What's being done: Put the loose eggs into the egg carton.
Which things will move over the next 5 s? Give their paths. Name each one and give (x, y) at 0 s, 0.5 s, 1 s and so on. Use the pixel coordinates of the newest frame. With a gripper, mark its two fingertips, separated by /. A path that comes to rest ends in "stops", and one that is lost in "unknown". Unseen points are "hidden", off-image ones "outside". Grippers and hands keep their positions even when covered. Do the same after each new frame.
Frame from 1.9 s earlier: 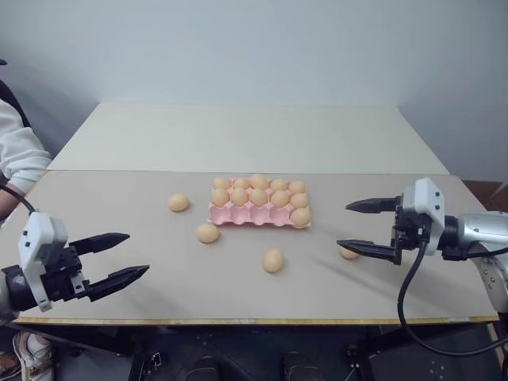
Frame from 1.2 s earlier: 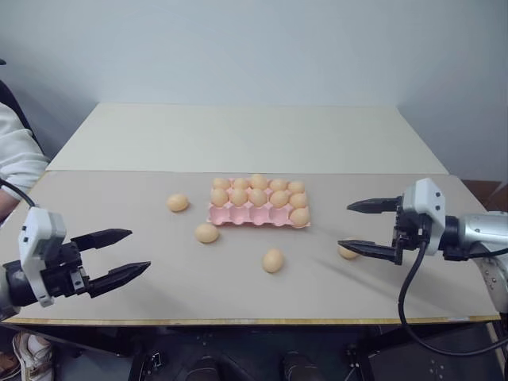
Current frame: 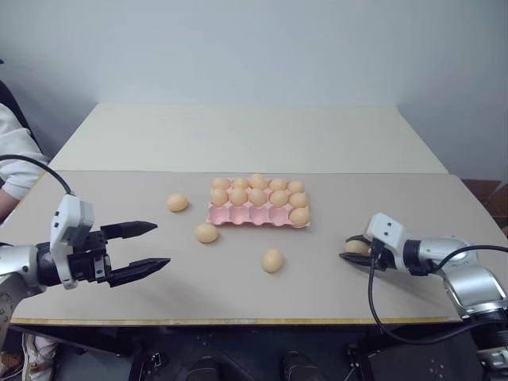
brown egg: (357, 248) (292, 208) (276, 211) (275, 214) (273, 214) (273, 214) (273, 214) hidden (273, 214) stops
brown egg: (273, 260) (271, 260) (271, 260) (270, 260) (269, 260) (269, 260) (268, 260) (252, 213) stops
left gripper: (171, 259)/(157, 226) (172, 257)/(159, 224) (167, 262)/(154, 229) (142, 267)/(128, 236) (142, 266)/(127, 236) (148, 271)/(136, 238) (152, 278)/(142, 243) (152, 279)/(142, 244) (150, 279)/(140, 244) (151, 272)/(137, 238) (153, 264)/(137, 233)
right gripper: (339, 254)/(346, 240) (276, 214)/(283, 199) (258, 210)/(271, 185) (337, 251)/(346, 216) (356, 263)/(363, 225) (298, 267)/(304, 233) (263, 271)/(270, 245) (239, 224)/(250, 203) (237, 211)/(252, 186) (283, 224)/(297, 193) (340, 246)/(349, 212)

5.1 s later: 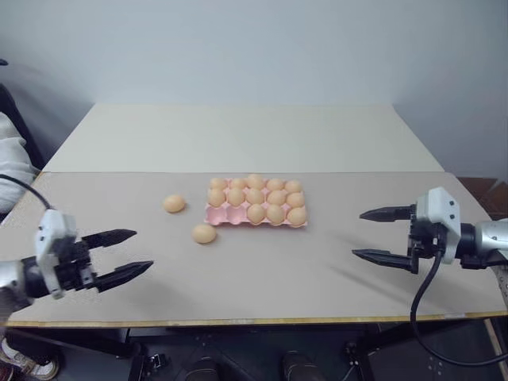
brown egg: (204, 233) (200, 229) (194, 223) (188, 217) (239, 203) (236, 213) stops
brown egg: (175, 203) (177, 203) (179, 202) (182, 202) (180, 202) (176, 203) (180, 202) (183, 201) (180, 202) (180, 202) (197, 206)
left gripper: (154, 262)/(137, 232) (179, 244)/(160, 222) (192, 232)/(172, 216) (204, 220)/(184, 210) (252, 209)/(236, 194) (222, 207)/(202, 181) (144, 243)/(125, 215) (160, 210)/(133, 190) (192, 194)/(171, 182) (197, 204)/(179, 194) (206, 206)/(190, 191)
right gripper: (352, 251)/(360, 216) (347, 251)/(356, 215) (345, 252)/(355, 216) (344, 252)/(354, 216) (341, 254)/(352, 217) (341, 255)/(353, 217) (341, 246)/(349, 209) (335, 250)/(343, 212) (337, 251)/(347, 212) stops

